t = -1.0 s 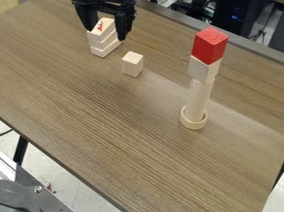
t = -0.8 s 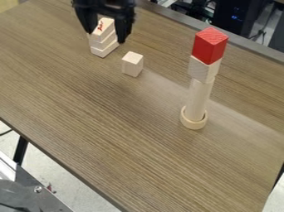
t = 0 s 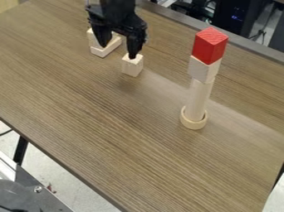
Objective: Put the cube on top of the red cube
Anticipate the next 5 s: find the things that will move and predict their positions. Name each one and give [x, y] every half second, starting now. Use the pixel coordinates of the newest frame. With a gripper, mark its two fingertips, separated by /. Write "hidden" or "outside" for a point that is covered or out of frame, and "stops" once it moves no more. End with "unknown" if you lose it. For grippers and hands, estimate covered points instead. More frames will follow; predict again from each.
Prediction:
plain wooden cube: [132, 64] [132, 64] [132, 64] [132, 64] [133, 64] [133, 65] [131, 56] [134, 28] [152, 2] hidden hidden
black robot gripper: [103, 47]/[132, 58] [110, 47]/[135, 58] [112, 48]/[137, 58] [116, 53]/[140, 63] [119, 57]/[142, 67] [122, 62]/[145, 72] [121, 55]/[142, 66] [125, 28]/[146, 39] [143, 3]/[165, 12] outside outside

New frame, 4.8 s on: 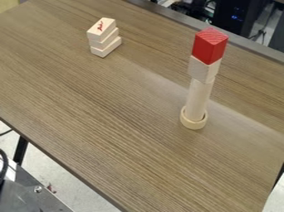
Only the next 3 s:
plain wooden cube: hidden [185, 2] [201, 10] [209, 14] [211, 18] [211, 23] [212, 25]
black robot gripper: outside [176, 2]/[200, 15] [191, 11]/[215, 26] [199, 16]/[223, 33] [200, 19]/[225, 37] [199, 23]/[226, 42] [196, 23]/[229, 46]

